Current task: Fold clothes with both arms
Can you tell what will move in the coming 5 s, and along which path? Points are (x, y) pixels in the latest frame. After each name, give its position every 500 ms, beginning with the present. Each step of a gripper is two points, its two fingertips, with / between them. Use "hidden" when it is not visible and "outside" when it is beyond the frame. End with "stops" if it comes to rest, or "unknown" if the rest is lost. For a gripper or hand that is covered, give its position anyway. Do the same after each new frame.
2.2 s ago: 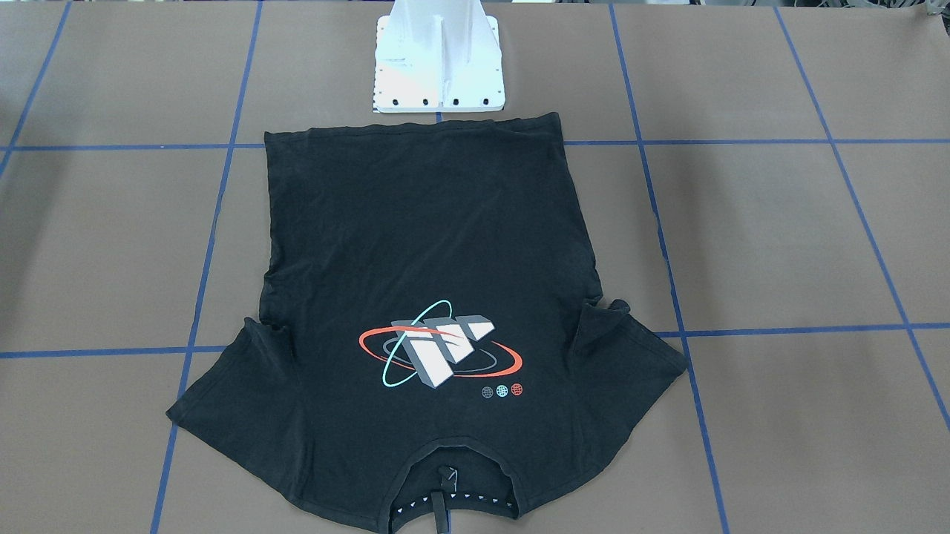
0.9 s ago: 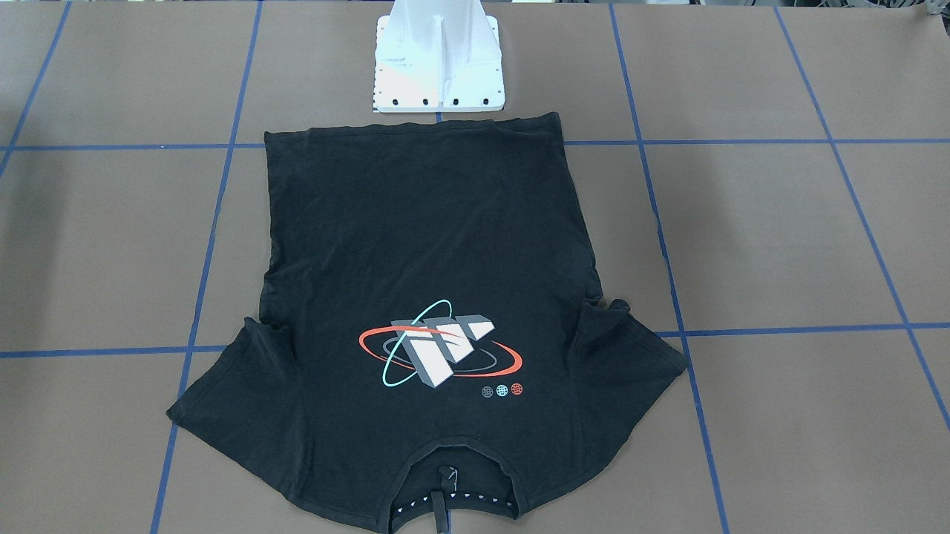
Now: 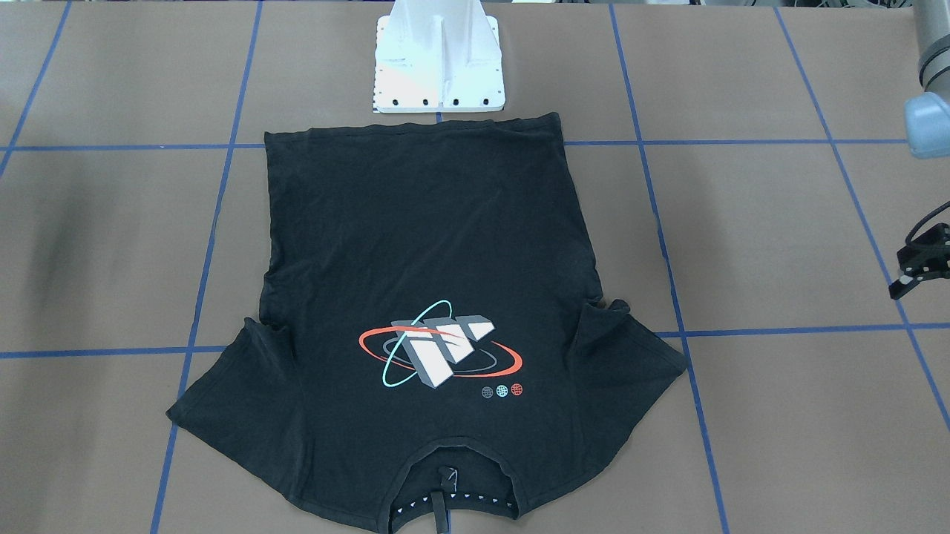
robot's left gripper: outside/(893, 294) (927, 332)/(860, 308) (913, 334)/(850, 313) (910, 335)/(848, 314) (910, 335)/(847, 314) (910, 335)/(847, 315) (910, 336)/(848, 315) (911, 337)/(849, 317) (911, 336)/(850, 316) (908, 338)/(846, 319) (808, 353)/(753, 338)
robot's right gripper: outside (111, 366)/(48, 391) (192, 392)/(133, 416) (205, 401)/(153, 420) (200, 404)/(158, 420) (185, 413)/(181, 415) (218, 409)/(217, 409) (302, 393)/(301, 394) (391, 403)/(390, 403) (414, 400)/(388, 406) (424, 377)/(367, 390)

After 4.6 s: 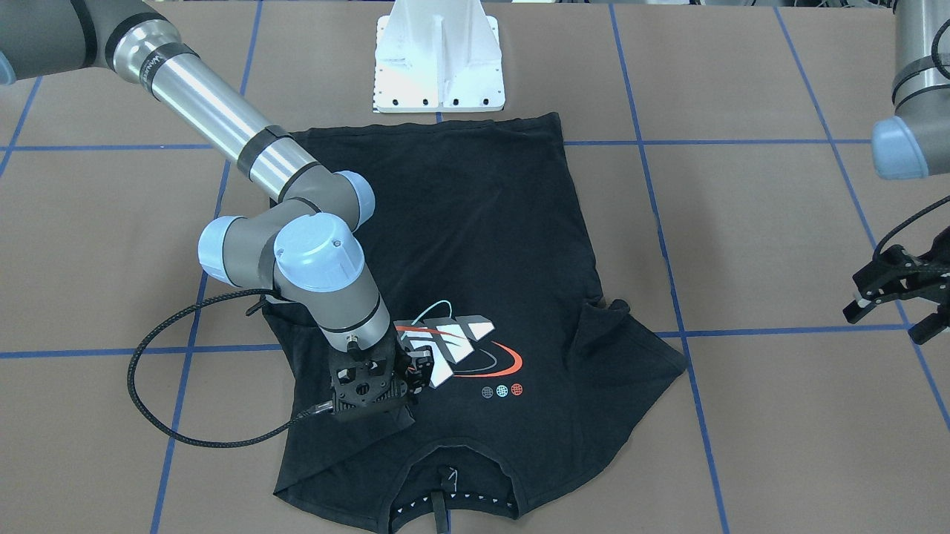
robot's left gripper: (899, 341)/(838, 322) (780, 356)/(727, 342) (707, 374)/(657, 368) (695, 375)/(651, 370) (693, 374)/(651, 369) (689, 375)/(653, 370) (683, 375)/(657, 372) (674, 374)/(666, 373) (662, 369)/(662, 369) (634, 356)/(634, 356) (553, 386)/(553, 386)
robot's right gripper: (418, 397)/(384, 406) (420, 372)/(362, 386) (394, 352)/(337, 366) (387, 351)/(329, 364) (386, 351)/(329, 363) (386, 352)/(328, 364) (386, 352)/(328, 364) (384, 353)/(327, 365) (384, 354)/(326, 365) (374, 356)/(317, 367) (323, 343)/(267, 354)

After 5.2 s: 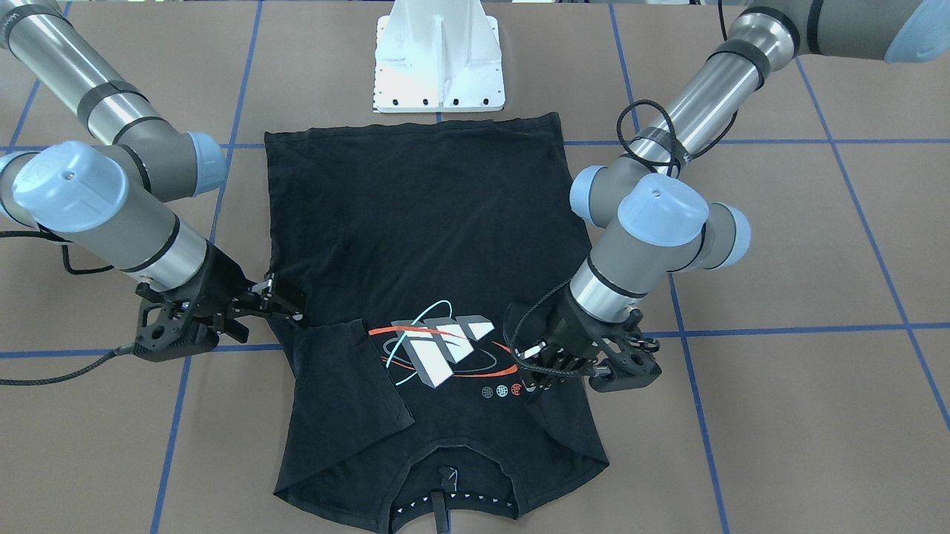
robot's left gripper: (530, 397)/(530, 397) (499, 397)/(498, 397) (514, 387)/(479, 390) (562, 319)/(519, 315) (623, 231)/(586, 221) (637, 198)/(602, 184) (639, 191)/(604, 176) stops
robot's right gripper: (307, 328)/(253, 339) (289, 315)/(236, 326) (290, 312)/(237, 322) (290, 274)/(241, 282) (276, 189)/(232, 197) (281, 147)/(238, 154) (290, 130)/(248, 136) (290, 132)/(249, 138) (290, 133)/(256, 138) stops

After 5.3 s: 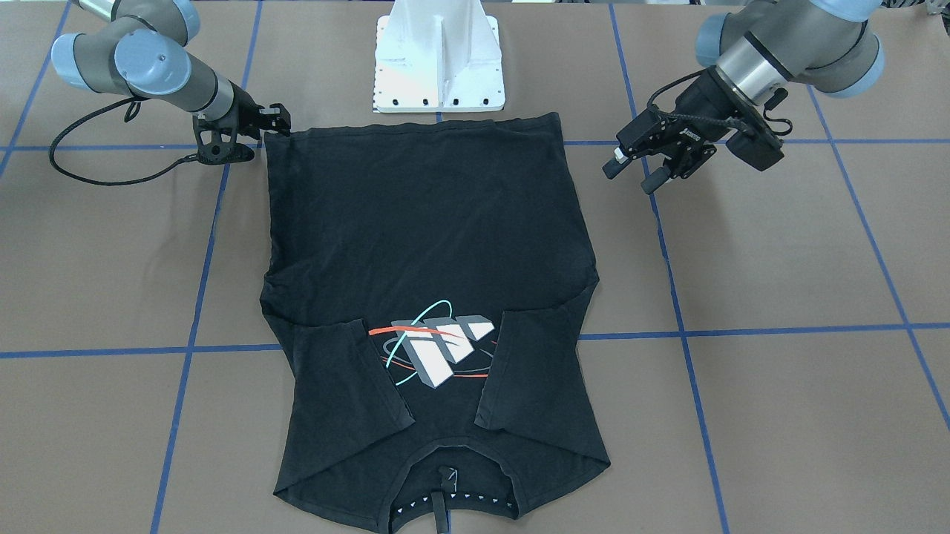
robot's left gripper: (642, 192)/(607, 177) (642, 192)/(606, 177) (641, 192)/(606, 177) (641, 191)/(605, 176) (618, 155)/(584, 143) (572, 119)/(539, 113) (570, 113)/(537, 111) (568, 118)/(535, 118) (563, 120)/(531, 120) stops
robot's right gripper: (288, 133)/(263, 136) (286, 134)/(265, 136) (281, 134)/(270, 135) (278, 133)/(277, 133) stops

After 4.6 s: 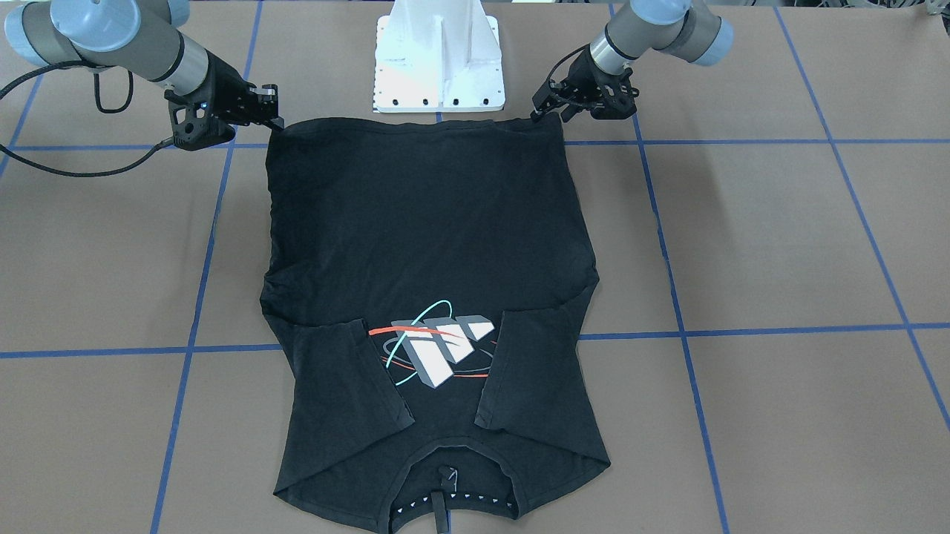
black T-shirt with logo: (430, 316) (430, 316) (430, 316) (430, 316) (431, 314) (431, 308) (432, 301) (431, 285) (429, 254) (429, 244) (432, 275)
robot's left gripper: (559, 121)/(532, 121) (557, 121)/(530, 121) (542, 122)/(520, 123) (537, 124)/(525, 124) (536, 125)/(530, 125) (534, 124)/(533, 124) (553, 101)/(552, 101) (559, 72)/(558, 72) (553, 41)/(552, 40) (563, 52)/(562, 52) (566, 126)/(565, 125)
robot's right gripper: (282, 126)/(281, 127) (279, 125)/(278, 125) (279, 125)/(278, 125) (280, 125)/(279, 125) (280, 125)/(279, 125) (280, 125)/(279, 125) (277, 109)/(276, 110) (255, 71)/(254, 71) (247, 41)/(246, 41) (247, 88)/(246, 88) (228, 152)/(227, 152)

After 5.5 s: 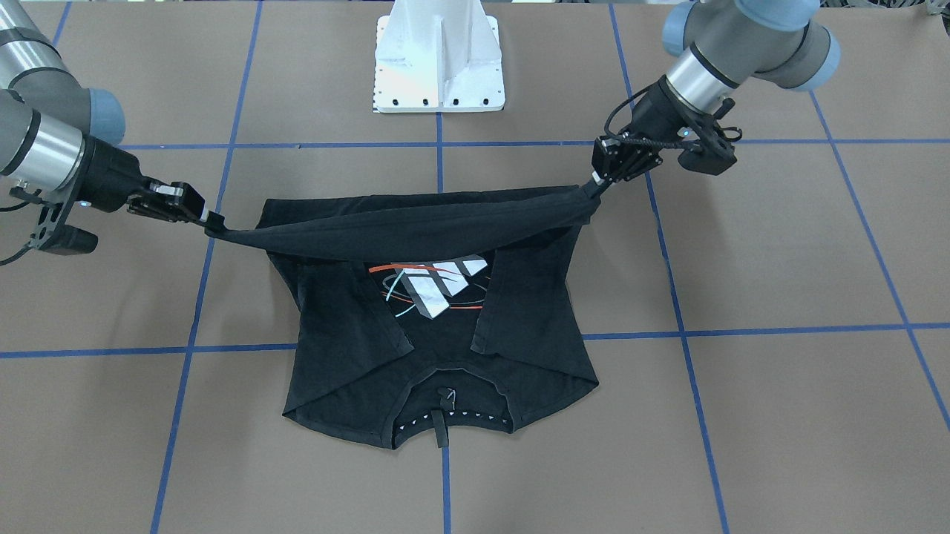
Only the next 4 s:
robot's left gripper: (588, 194)/(587, 194) (613, 253)/(611, 253) (635, 276)/(634, 276) (618, 307)/(617, 307) (597, 303)/(596, 303) (605, 310)/(604, 310) (628, 328)/(627, 329) (627, 335)/(626, 335) (619, 336)/(618, 336)
robot's right gripper: (223, 224)/(222, 224) (207, 269)/(206, 269) (207, 308)/(207, 308) (218, 326)/(217, 326) (240, 326)/(239, 326) (233, 337)/(232, 336) (220, 351)/(219, 351) (221, 361)/(220, 360) (228, 365)/(227, 365)

